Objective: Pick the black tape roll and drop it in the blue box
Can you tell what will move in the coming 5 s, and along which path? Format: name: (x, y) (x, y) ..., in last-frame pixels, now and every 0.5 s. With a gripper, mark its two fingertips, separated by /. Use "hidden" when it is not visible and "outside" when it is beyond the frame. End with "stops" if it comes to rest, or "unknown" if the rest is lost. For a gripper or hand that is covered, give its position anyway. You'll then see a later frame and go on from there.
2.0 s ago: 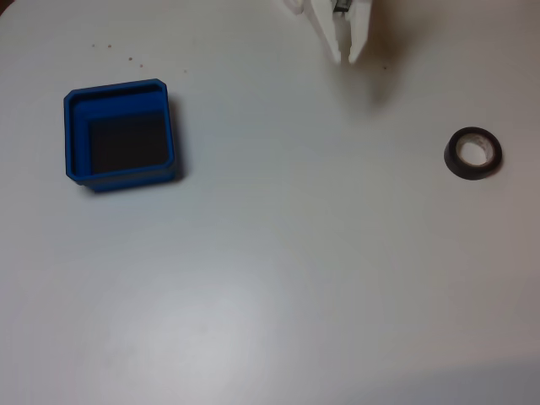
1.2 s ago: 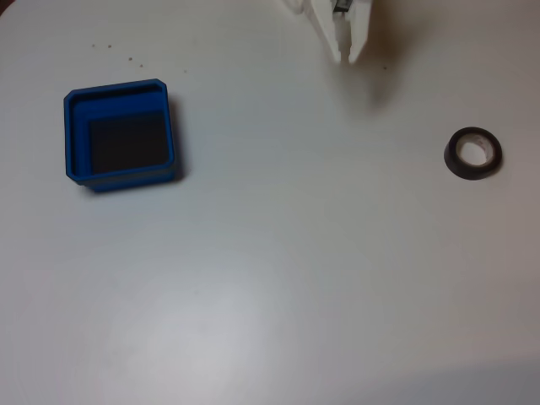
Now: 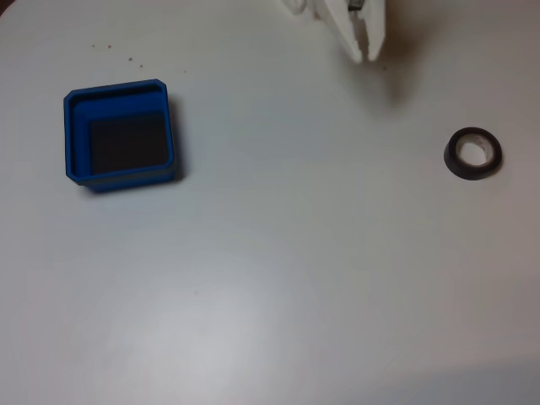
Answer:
white robot gripper: (359, 61)/(371, 59) (432, 41)/(442, 36) (451, 41)/(459, 34) (448, 61)/(456, 53) (443, 82)/(451, 73) (432, 106)/(439, 95) (430, 124)/(438, 115) (439, 129)/(450, 121) (441, 146)/(464, 134) (439, 152)/(465, 142) (436, 156)/(463, 147)

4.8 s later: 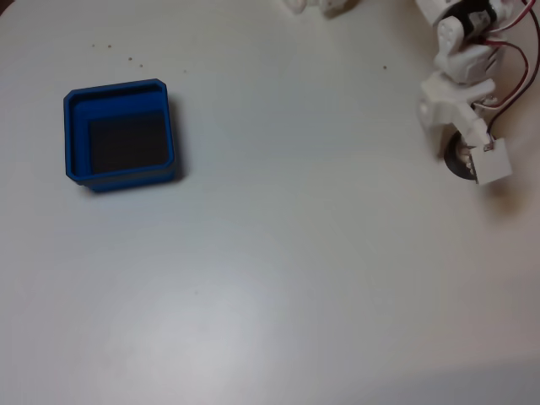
black tape roll: (473, 153) (472, 153) (472, 153) (470, 150) (467, 146) (466, 145) (464, 144) (460, 141) (457, 136) (459, 135) (418, 148)
white robot gripper: (437, 156)/(464, 147) (435, 157)/(462, 149) (433, 157)/(460, 149) (433, 155)/(457, 146) (434, 153)/(454, 144) (434, 153)/(453, 143) (433, 153)/(451, 143) (430, 150)/(447, 141) (428, 145)/(444, 136) (429, 142)/(445, 133) (391, 147)/(407, 143)

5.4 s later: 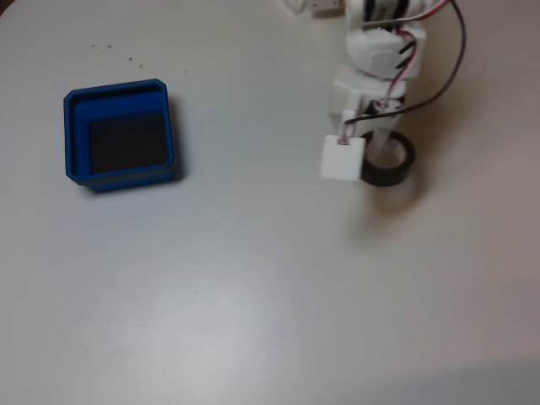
black tape roll: (386, 158) (284, 157) (193, 141) (134, 123) (121, 121) (126, 132) (124, 135) (121, 132) (123, 134) (125, 138) (127, 144)
white robot gripper: (360, 151)/(376, 151) (257, 146)/(272, 152) (171, 126)/(183, 135) (119, 107)/(128, 118) (110, 102)/(116, 114) (114, 112)/(120, 125) (113, 115)/(119, 128) (110, 113)/(116, 126) (112, 114)/(118, 127) (113, 116)/(119, 131) (110, 119)/(117, 137)

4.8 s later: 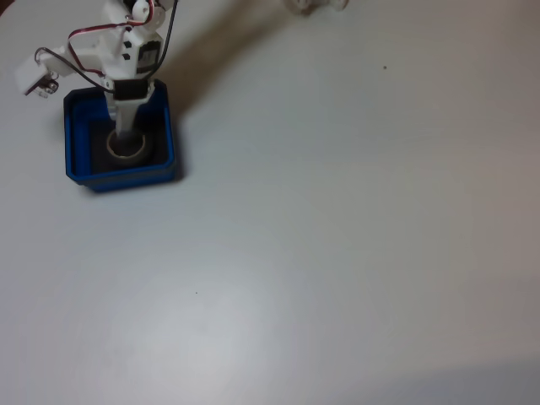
white robot gripper: (113, 119)/(121, 138) (106, 118)/(112, 136) (116, 127)/(123, 143) (114, 121)/(122, 130) (183, 154)/(195, 159) (291, 180)/(307, 183) (342, 172)/(359, 172) (341, 129)/(357, 128) (333, 93)/(348, 92) (327, 74)/(341, 73) (323, 70)/(337, 70)

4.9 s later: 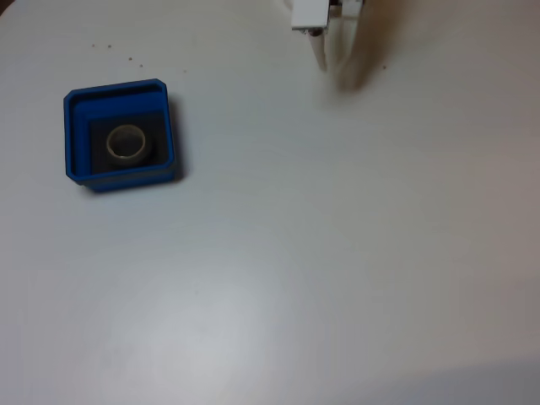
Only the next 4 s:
white robot gripper: (324, 70)/(337, 70) (321, 72)/(335, 72) (322, 85)/(334, 84) (327, 99)/(338, 98) (332, 79)/(344, 79) (335, 63)/(349, 63) (336, 60)/(349, 60) (337, 57)/(350, 57) (337, 56)/(350, 56)

